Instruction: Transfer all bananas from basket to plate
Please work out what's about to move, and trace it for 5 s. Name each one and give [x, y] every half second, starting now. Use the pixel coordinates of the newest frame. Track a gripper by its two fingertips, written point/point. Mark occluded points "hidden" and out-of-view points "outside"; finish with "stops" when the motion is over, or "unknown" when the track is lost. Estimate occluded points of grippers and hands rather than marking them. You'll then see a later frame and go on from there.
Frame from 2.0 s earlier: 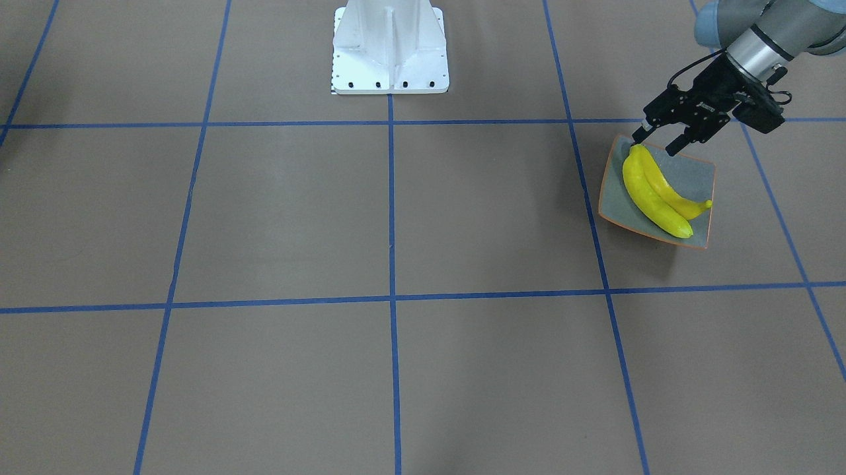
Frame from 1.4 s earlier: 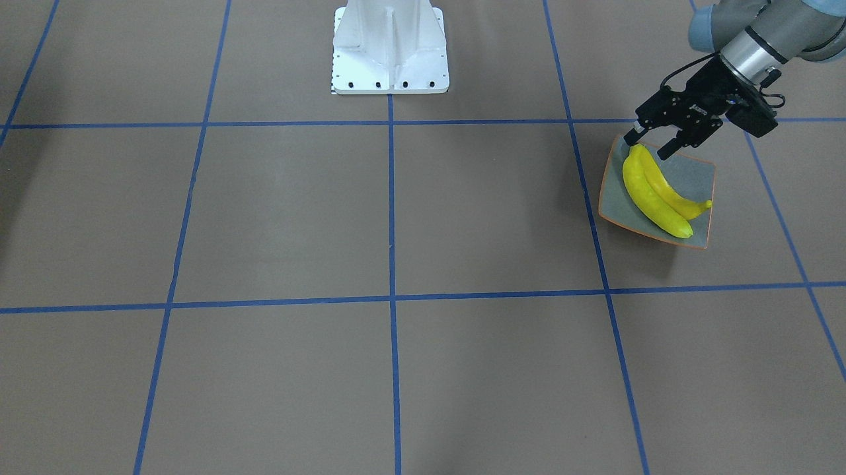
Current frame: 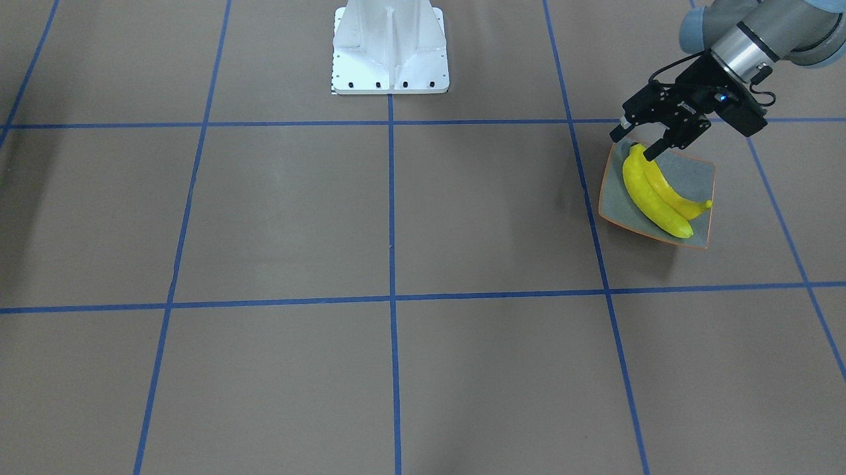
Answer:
yellow banana: hidden hidden hidden [207, 219] [299, 201] [391, 183] [412, 167] [430, 152] [449, 142] [471, 153] [507, 167]
robot's left gripper: [645, 158]/[613, 140] [621, 160]/[590, 136] [585, 161]/[553, 132] [540, 157]/[513, 133] [513, 153]/[490, 136] [461, 155]/[442, 144] [448, 162]/[429, 152] [446, 164]/[429, 156] [440, 166]/[430, 161] [444, 168]/[435, 164] [510, 199]/[503, 198]
robot's right gripper: outside outside [82, 232]/[50, 250] [234, 194]/[206, 213] [344, 174]/[317, 192] [398, 165]/[370, 184] [441, 135]/[415, 155] [451, 122]/[426, 143] [449, 126]/[423, 146] [430, 116]/[381, 155] [328, 162]/[277, 192]

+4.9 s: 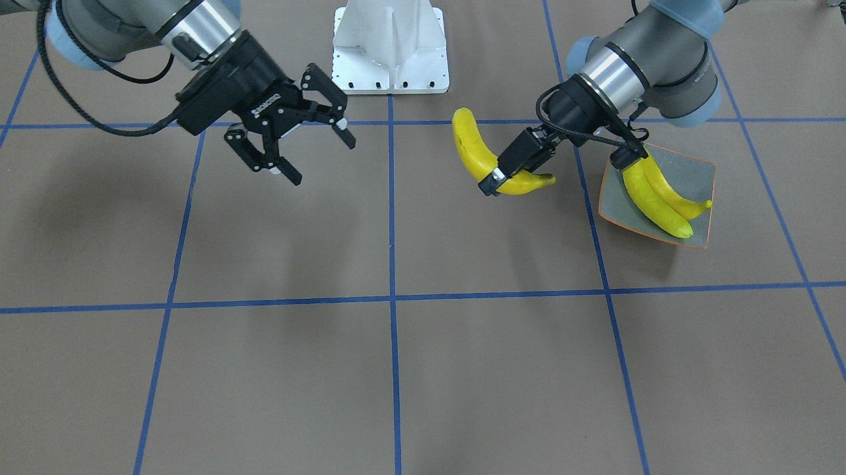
yellow banana: [488, 162] [577, 184] [637, 199] stops
robot's left gripper: [489, 190]/[481, 189] [593, 224]/[587, 227] [660, 220]/[650, 223] [670, 218]/[658, 222] [676, 205]/[654, 210] [706, 177]/[679, 171] [707, 173]/[678, 164] [704, 172]/[674, 162] stops
robot's right gripper: [355, 146]/[305, 180] [226, 212]/[171, 229] [128, 225]/[68, 240] [104, 223]/[43, 239] [93, 223]/[30, 239] [0, 218]/outside outside outside outside outside outside

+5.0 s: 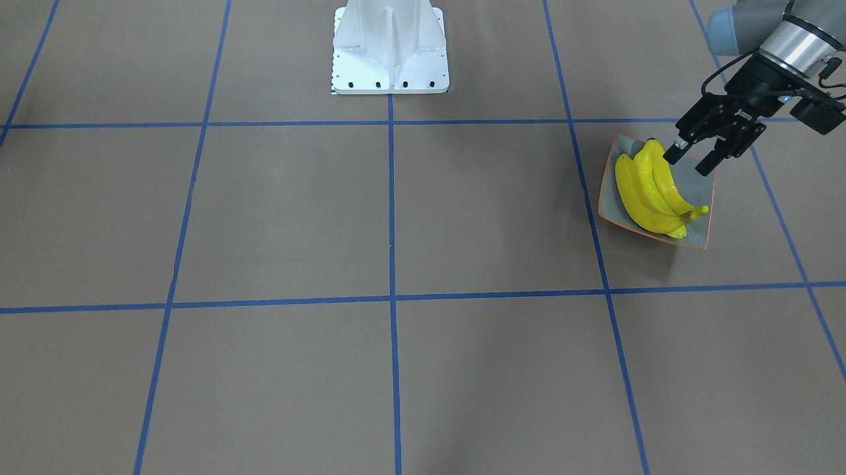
yellow banana: hidden hidden hidden hidden hidden hidden [193, 196] [290, 166] [388, 136] [405, 129] [414, 123]
robot's left gripper: [699, 174]/[669, 162] [699, 173]/[669, 161] [698, 172]/[668, 160] [694, 172]/[664, 159] [689, 173]/[658, 159] [670, 174]/[640, 155] [601, 158]/[571, 126] [512, 124]/[481, 82] [471, 103]/[440, 59] [448, 88]/[419, 42] [440, 84]/[414, 43]
robot's right gripper: outside outside outside outside outside [41, 209]/[20, 212] [226, 194]/[204, 196] [356, 151]/[332, 157] [403, 121]/[379, 129] [418, 112]/[393, 120] [426, 108]/[403, 116]

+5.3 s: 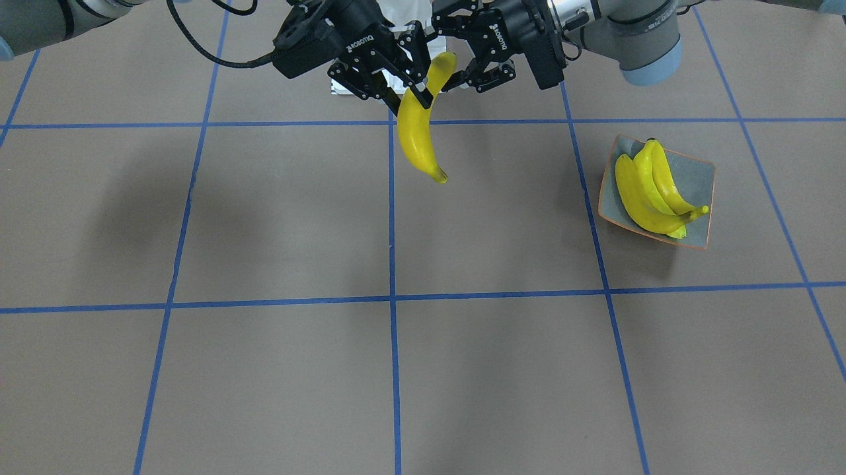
yellow banana: [419, 120] [425, 113] [432, 112] [488, 122] [596, 141] [704, 160] [719, 166] [707, 168] [692, 171] [682, 173] [682, 173]
robot's left gripper: [440, 85]/[413, 44] [435, 86]/[410, 48] [426, 86]/[413, 66] [456, 96]/[443, 79] [583, 138]/[570, 127] [688, 143]/[672, 137] [707, 148]/[691, 145] [711, 153]/[690, 149] [735, 159]/[693, 151] [817, 149]/[767, 138] outside
robot's right gripper: [429, 105]/[405, 113] [435, 99]/[411, 108] [441, 90]/[410, 103] [427, 79]/[373, 105] [318, 161]/[266, 173] [217, 204]/[161, 211] [135, 210]/[74, 220] [101, 207]/[38, 219] [91, 208]/[28, 219] [55, 200]/outside [15, 188]/outside

